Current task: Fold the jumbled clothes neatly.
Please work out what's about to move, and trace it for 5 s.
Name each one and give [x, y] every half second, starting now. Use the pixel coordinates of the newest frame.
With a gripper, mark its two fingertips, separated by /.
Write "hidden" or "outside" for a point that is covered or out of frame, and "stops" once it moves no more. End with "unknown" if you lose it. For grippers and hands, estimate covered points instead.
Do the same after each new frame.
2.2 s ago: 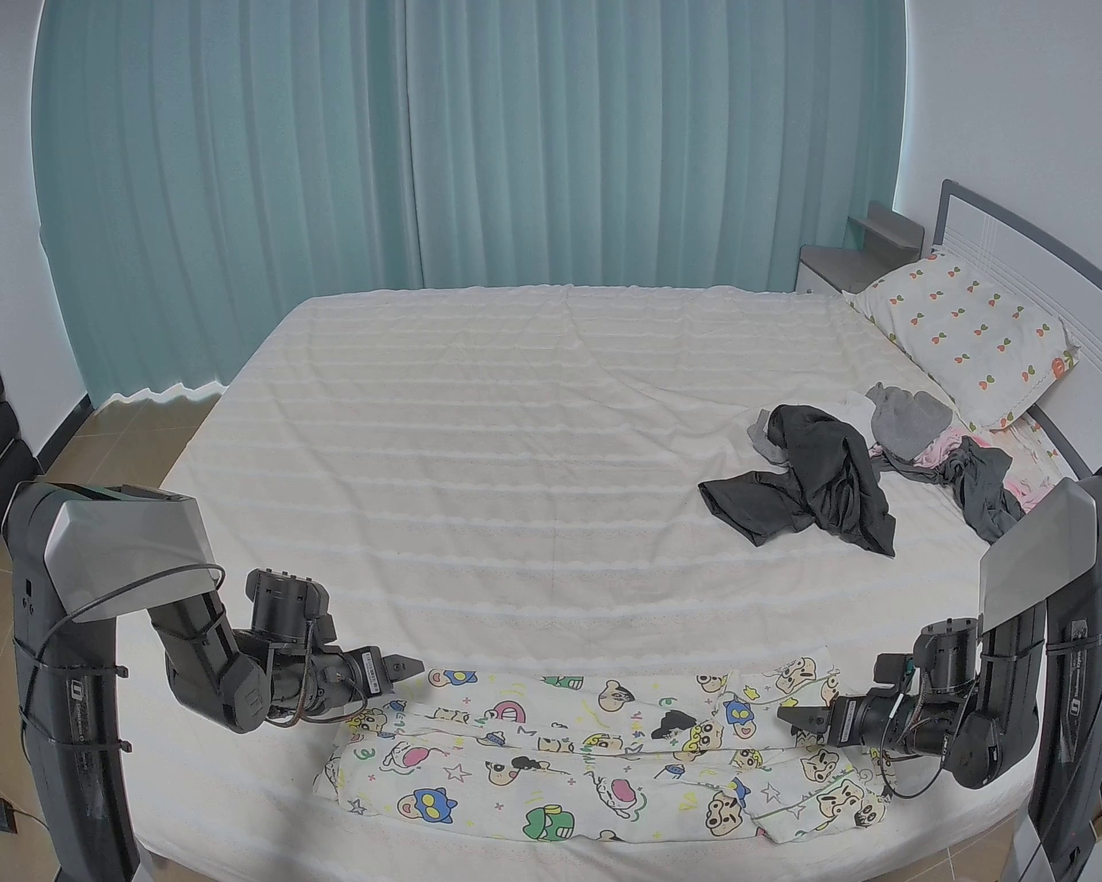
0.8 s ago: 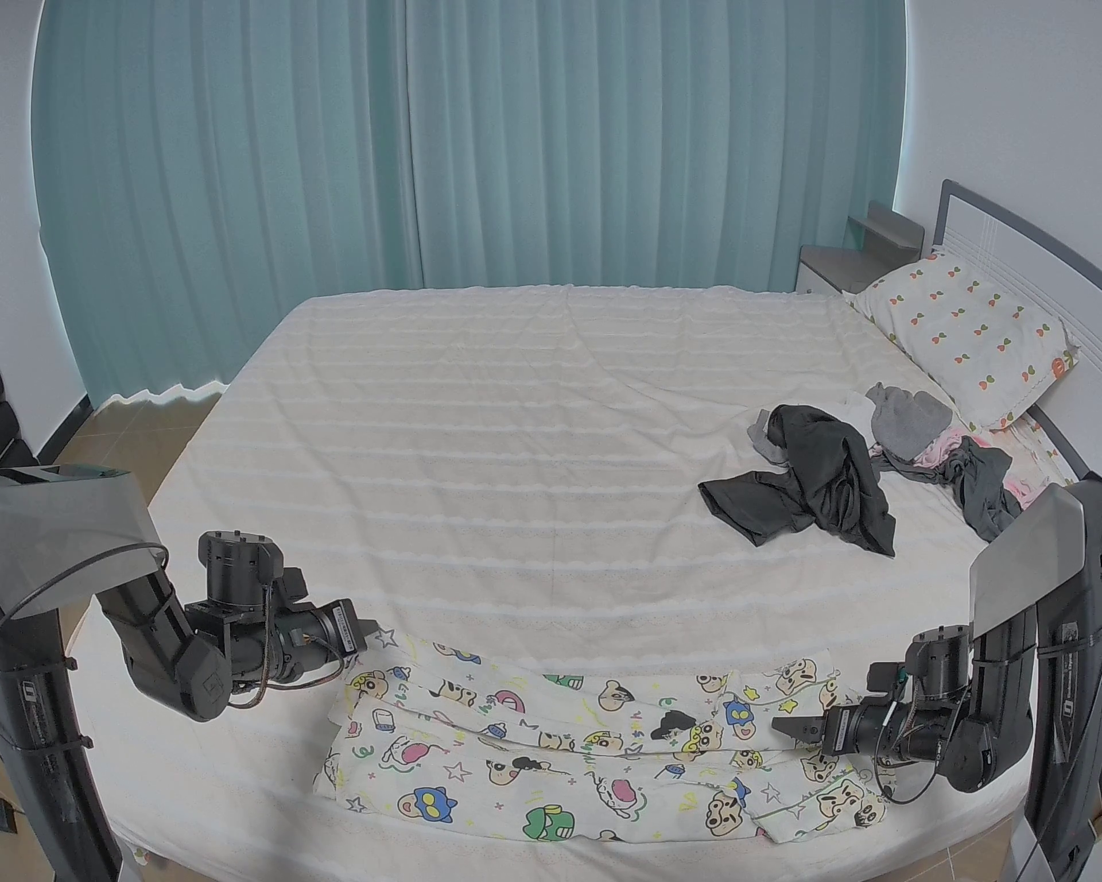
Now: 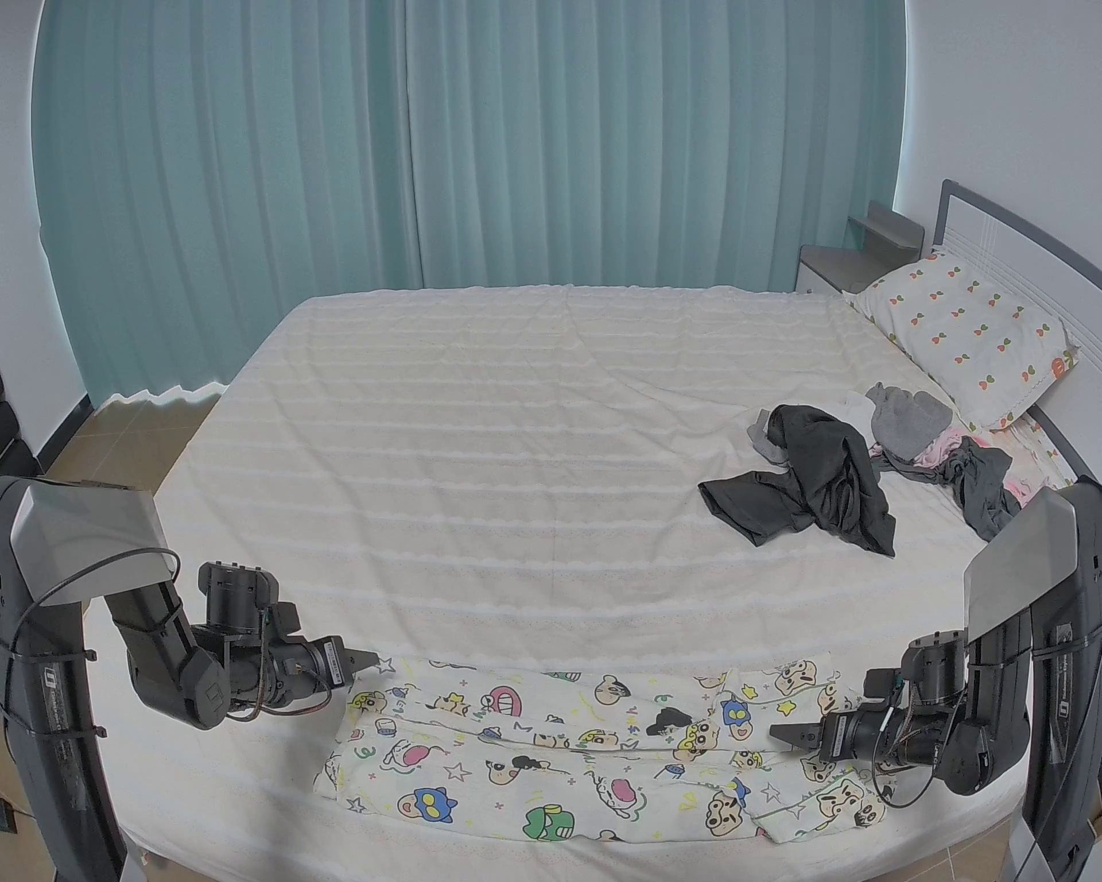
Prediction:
robot's left gripper: [336, 676]/[379, 664] [321, 705]/[385, 705] [329, 707]/[401, 716] [340, 719]/[414, 735] [380, 736]/[387, 738] [361, 726]/[366, 727] [347, 721]/[368, 724] [339, 714]/[414, 713] [333, 700]/[409, 701] [341, 711]/[417, 717] [342, 713]/[420, 723]

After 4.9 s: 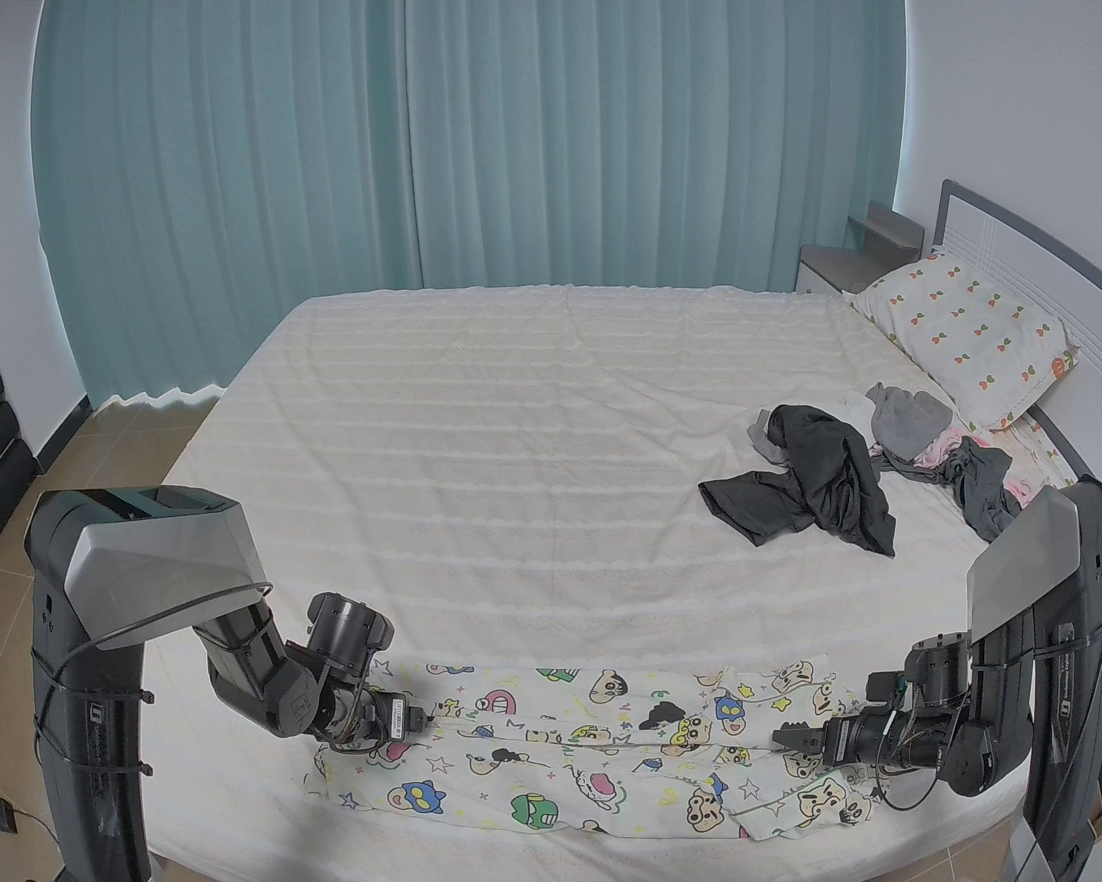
white cartoon-print garment: [594, 746] [594, 746] [591, 747] [555, 742] [498, 733] [442, 724] [388, 716] [411, 719] [457, 725] [471, 730] [473, 726]
robot's left gripper: [342, 713]/[420, 722] [350, 716]/[412, 724] [372, 720]/[376, 720] [329, 704]/[334, 704] [276, 685]/[280, 685] [182, 649]/[186, 648] [143, 613]/[147, 612] [267, 614]/[271, 613] [442, 641]/[447, 640] [463, 673]/[523, 659] [429, 699]/[518, 665]
robot's right gripper: [777, 734]/[831, 727] [777, 735]/[831, 728] [777, 735]/[831, 728] [783, 721]/[837, 715] [791, 707]/[844, 703] stops

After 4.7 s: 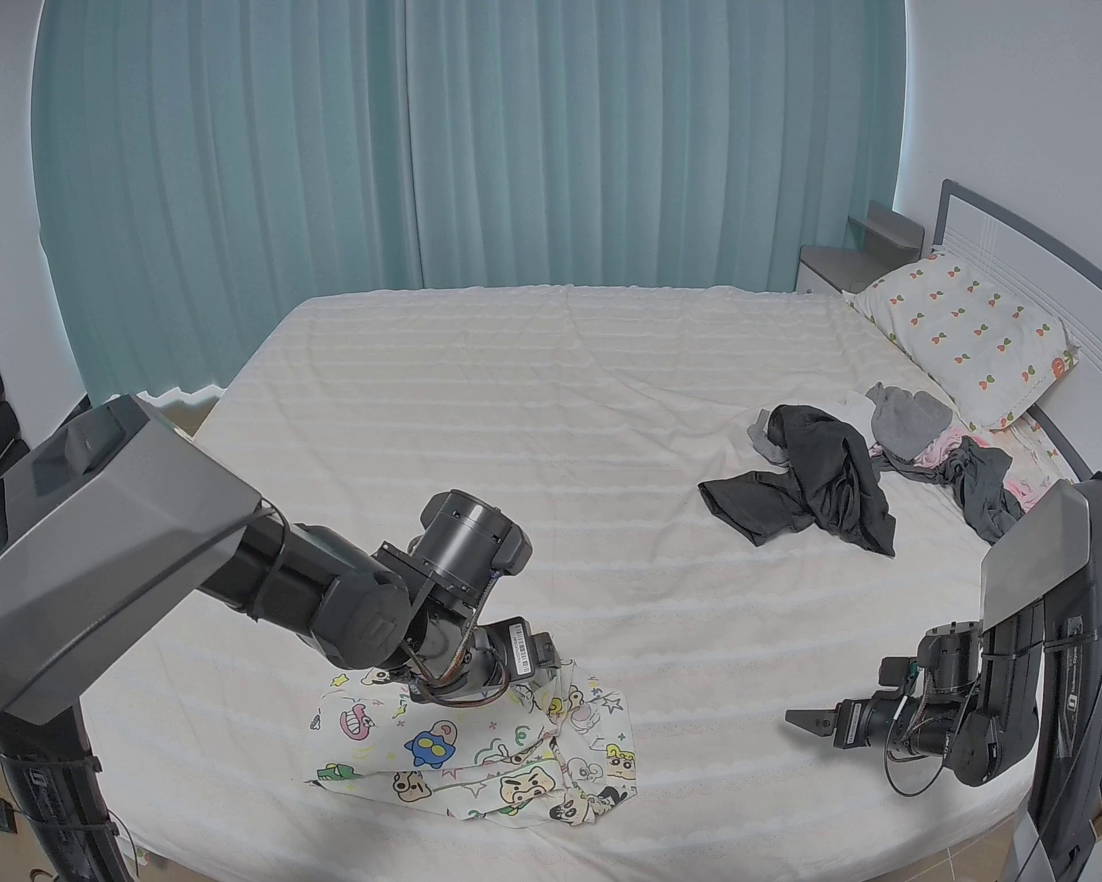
white cartoon-print garment: [472, 732] [473, 721] [475, 710] [477, 699] [519, 700] [583, 705] [608, 713] stops
robot's left gripper: [455, 688]/[549, 667] [402, 695]/[478, 645] [411, 674]/[454, 612] [404, 717]/[443, 661] [396, 712]/[434, 655] [395, 714]/[433, 657] [397, 715]/[437, 660] stops
robot's right gripper: [789, 714]/[842, 711] [785, 695]/[838, 693] [719, 647]/[767, 669] [701, 658]/[751, 680] [679, 644]/[740, 648] [656, 663]/[712, 650] [648, 660]/[701, 648] [630, 687]/[676, 673] [670, 691]/[672, 691] [707, 731]/[710, 730] [724, 775]/[726, 774]

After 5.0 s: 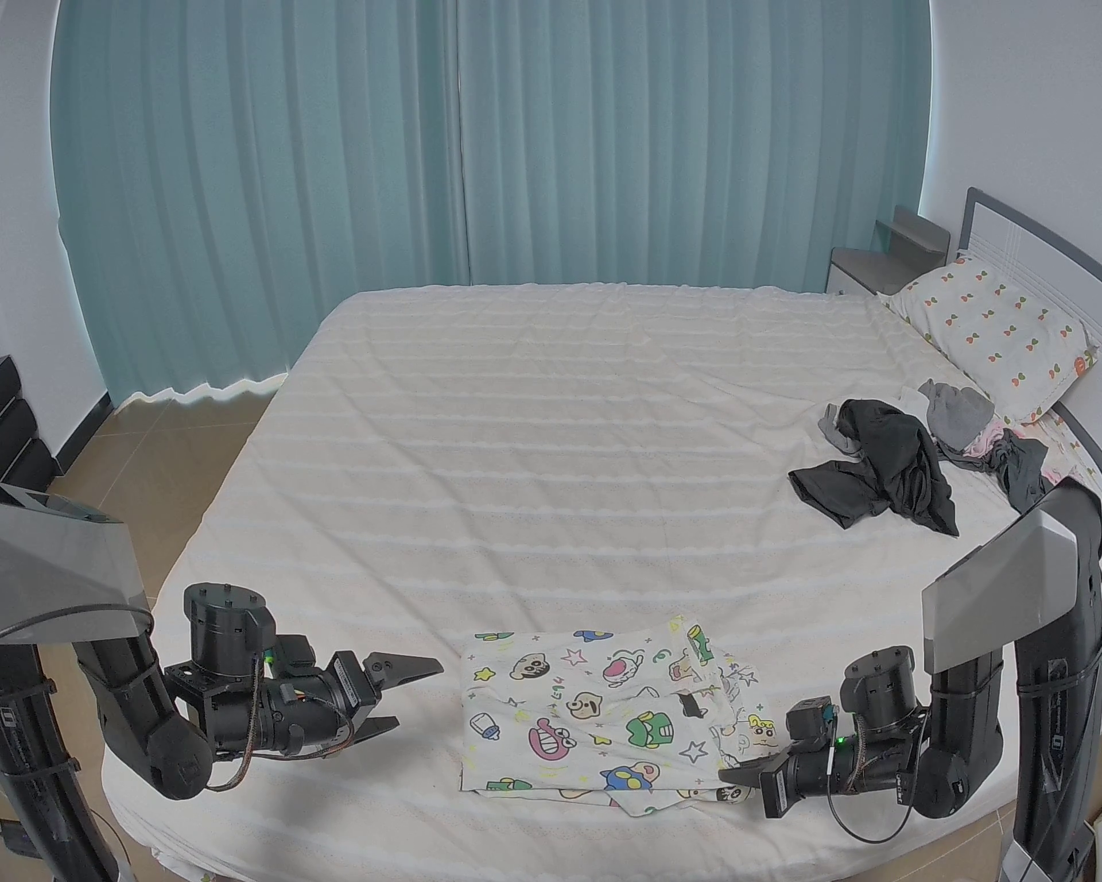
robot's right gripper: [724, 775]/[726, 774] [732, 786]/[734, 784] [713, 792]/[756, 757] [704, 697]/[758, 681] [638, 680]/[689, 678] [653, 666]/[701, 669] [647, 661]/[690, 663] [673, 656]/[675, 657] [711, 633]/[712, 634] [726, 620]/[728, 621] [702, 621]/[745, 637]

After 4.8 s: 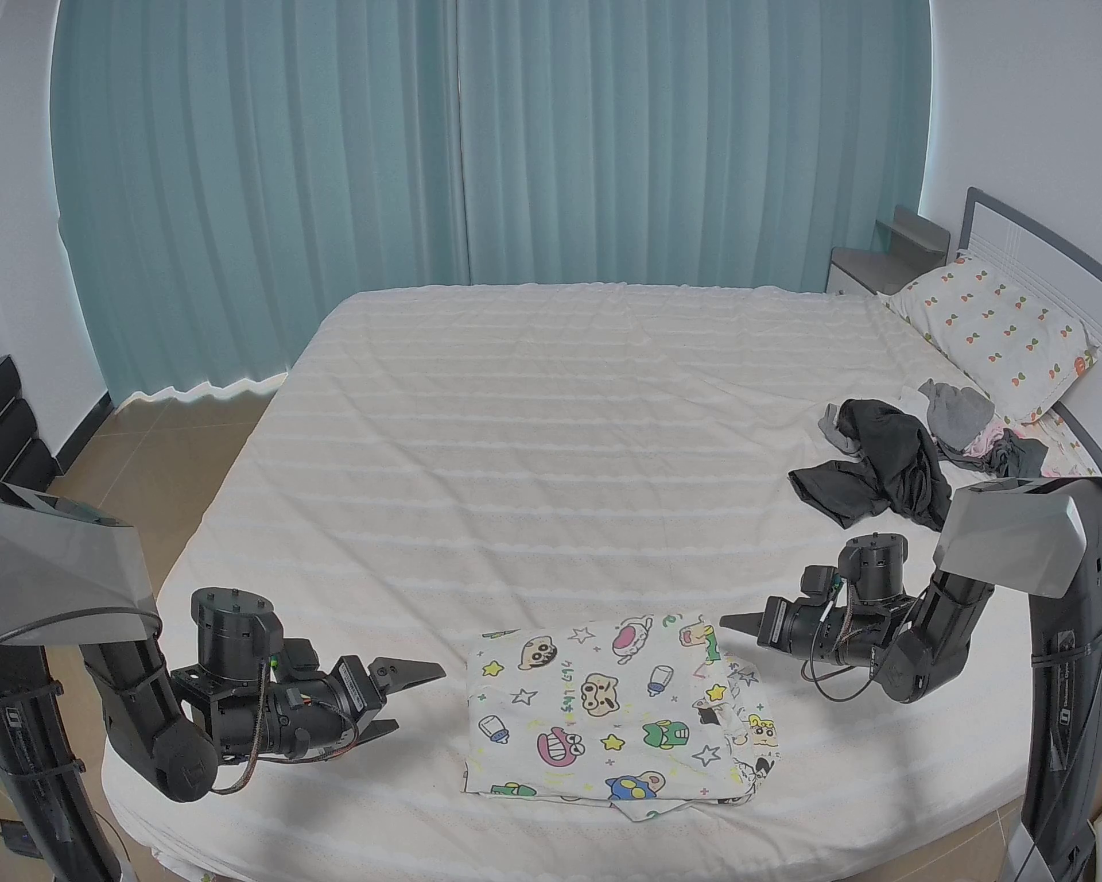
robot's left gripper: [395, 723]/[440, 674] [395, 723]/[440, 674] [395, 723]/[440, 674] [395, 724]/[440, 674] [396, 725]/[442, 676] [396, 725]/[441, 676] [396, 726]/[442, 677] [396, 726]/[442, 677] [396, 726]/[442, 677] [394, 725]/[443, 680] [418, 719]/[484, 692]
robot's right gripper: [721, 618]/[736, 624] [675, 662]/[722, 671] [663, 694]/[713, 696] [674, 717]/[727, 705] [680, 695]/[732, 682] [661, 739]/[714, 720] [666, 740]/[695, 729] [704, 731]/[707, 730] [723, 728]/[726, 727] [696, 752]/[749, 733] [716, 720]/[771, 709]

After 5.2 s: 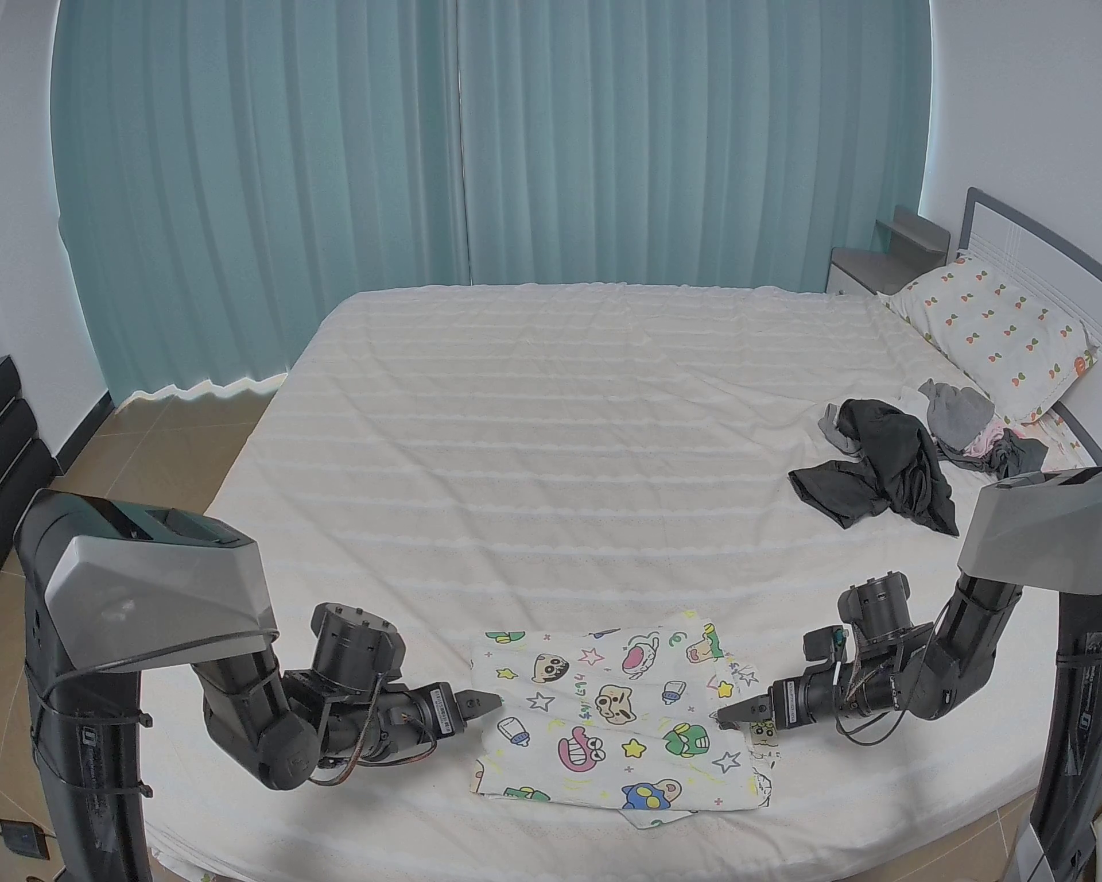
robot's left gripper: [426, 720]/[498, 701] [455, 704]/[531, 695] [469, 708]/[545, 700] [486, 716]/[561, 703] [519, 711]/[529, 709] [523, 713]/[527, 712] [530, 706]/[534, 705] [528, 710]/[532, 709] stops
robot's right gripper: [723, 710]/[777, 701] [716, 718]/[772, 702] [686, 716]/[741, 706] [668, 705]/[724, 702] [663, 704]/[700, 700] [674, 692]/[678, 692] [672, 690]/[675, 691] [675, 690]/[679, 691] [679, 688]/[683, 689] stops

